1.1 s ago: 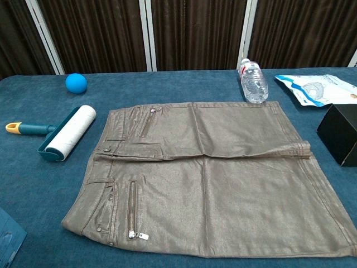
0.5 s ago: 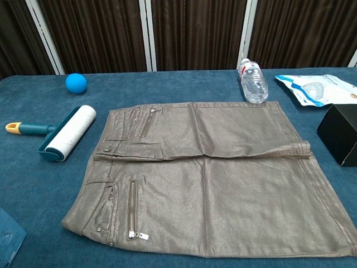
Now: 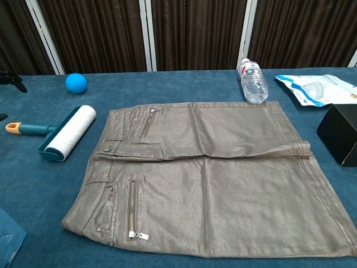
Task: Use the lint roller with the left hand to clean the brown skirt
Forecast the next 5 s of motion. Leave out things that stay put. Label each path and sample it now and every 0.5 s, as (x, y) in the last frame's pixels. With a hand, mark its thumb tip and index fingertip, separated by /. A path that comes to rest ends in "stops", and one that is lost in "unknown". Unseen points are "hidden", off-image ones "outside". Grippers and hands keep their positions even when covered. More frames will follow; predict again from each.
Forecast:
teal and white lint roller: (60, 132) (60, 132) (60, 132) (60, 132) (58, 130) (61, 123) (81, 113) (105, 117) (127, 130) (155, 142) (191, 161)
left robot hand: (7, 116)/(26, 92) (27, 130)/(43, 110) (37, 135)/(52, 118) (44, 137)/(54, 124) (43, 133)/(49, 124) (45, 123)/(52, 114) (63, 104)/(74, 97) (87, 106)/(97, 100) (110, 118)/(119, 112) (138, 128)/(146, 122) (172, 149)/(181, 140)

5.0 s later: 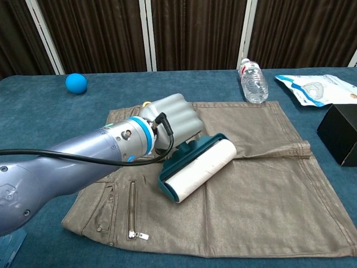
teal and white lint roller: (191, 161) (162, 143) (120, 125) (127, 132) (174, 155) (184, 158) (157, 144) (100, 126) (67, 125) (64, 129) (64, 129)
left robot hand: (172, 149)/(181, 140) (144, 133)/(153, 126) (102, 117)/(112, 111) (110, 124)/(119, 118) (157, 147)/(167, 139) (168, 149)/(177, 142) (140, 135)/(150, 129) (82, 119)/(92, 113) (45, 120)/(60, 107) (27, 131)/(59, 84) outside

